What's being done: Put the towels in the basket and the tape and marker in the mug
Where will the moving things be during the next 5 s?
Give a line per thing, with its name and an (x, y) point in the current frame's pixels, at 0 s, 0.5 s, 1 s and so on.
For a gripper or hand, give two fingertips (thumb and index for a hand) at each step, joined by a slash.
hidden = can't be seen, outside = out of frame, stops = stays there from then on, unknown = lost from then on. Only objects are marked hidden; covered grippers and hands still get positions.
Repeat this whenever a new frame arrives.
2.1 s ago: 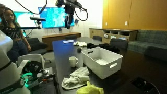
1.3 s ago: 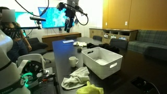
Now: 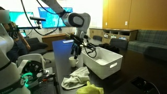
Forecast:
yellow towel: (90, 90) (90, 90) (90, 90) (90, 90) (90, 90) (90, 90) (90, 90) (90, 90) (90, 88) (88, 80) (84, 67)
gripper: (75, 59)/(72, 55) (85, 69)/(79, 65) (92, 78)/(84, 74) (93, 86)/(85, 80) (93, 89)/(86, 82) (94, 90)/(88, 83) (92, 90)/(89, 86) (91, 88)/(90, 87) (92, 82)/(92, 82) (92, 67)/(92, 67) (84, 51)/(84, 50)

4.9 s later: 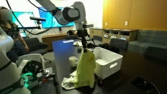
yellow towel: (86, 69) (73, 54) (60, 38) (59, 30) (78, 31) (96, 36) (105, 45) (109, 57) (108, 62) stops
human hand on the left: outside (5, 5)/(7, 4) (13, 7)/(16, 6) (22, 10)/(24, 11) (27, 15)/(29, 16) (30, 21)/(33, 22) (29, 25)/(32, 26) (26, 23)/(28, 23) outside outside outside
human hand on the right: (26, 50)/(27, 52) (27, 50)/(28, 52) (28, 50)/(29, 51) (30, 49)/(31, 50) (29, 49)/(31, 50) (27, 49)/(29, 50) (27, 49)/(28, 50) (28, 49)/(29, 50) stops
gripper: (86, 52)/(86, 52) (71, 38)/(71, 38) (58, 23)/(58, 23) (57, 14)/(58, 14) (78, 16)/(78, 16) (96, 21)/(96, 21) (105, 30)/(105, 30) (107, 33)/(107, 32) (105, 34)/(101, 33) (102, 44)/(98, 41) (96, 55)/(93, 51)

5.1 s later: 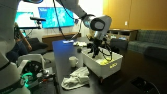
gripper: (94, 58)/(91, 53) (89, 67)/(87, 61) (96, 72)/(91, 67) (101, 75)/(94, 70) (102, 81)/(95, 75) (109, 82)/(101, 77) (112, 79)/(103, 75) (108, 79)/(99, 75) (103, 80)/(95, 76) (103, 79)/(95, 74) (104, 79)/(96, 74)

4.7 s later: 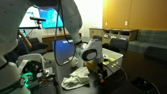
orange and black tape roll: (102, 80) (102, 79) (102, 79) (101, 77) (100, 72) (99, 67) (95, 60) (88, 51) (82, 46) (79, 48) (76, 50)
gripper: (104, 78)/(96, 74) (103, 80)/(96, 75) (102, 81)/(96, 77) (100, 80)/(98, 78) (100, 79)/(98, 78) (100, 72)/(98, 71) (94, 61)/(92, 61) (88, 51)/(85, 51) (83, 46)/(80, 46) (79, 48)/(76, 48) (75, 50)/(73, 49)

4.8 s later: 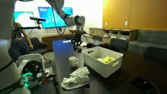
orange and black tape roll: (76, 49) (75, 51) (74, 53) (73, 54) (71, 54) (71, 55) (71, 55) (70, 54) (70, 53) hidden hidden
gripper: (76, 49)/(74, 49) (75, 51)/(73, 51) (74, 54)/(72, 53) (72, 55)/(70, 54) (72, 55)/(70, 54) (71, 56)/(70, 55) (72, 57)/(70, 55) (75, 57)/(69, 53) (75, 57)/(69, 53) (74, 57)/(71, 55) (75, 57)/(72, 54)

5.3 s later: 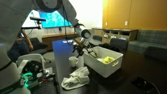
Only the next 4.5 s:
gripper: (77, 58)/(73, 53) (77, 62)/(74, 56) (74, 65)/(74, 59) (73, 67)/(75, 61) (73, 69)/(78, 64) (72, 71)/(79, 68) (75, 72)/(83, 71) (77, 74)/(85, 74) (77, 75)/(85, 76) (79, 77)/(85, 78)

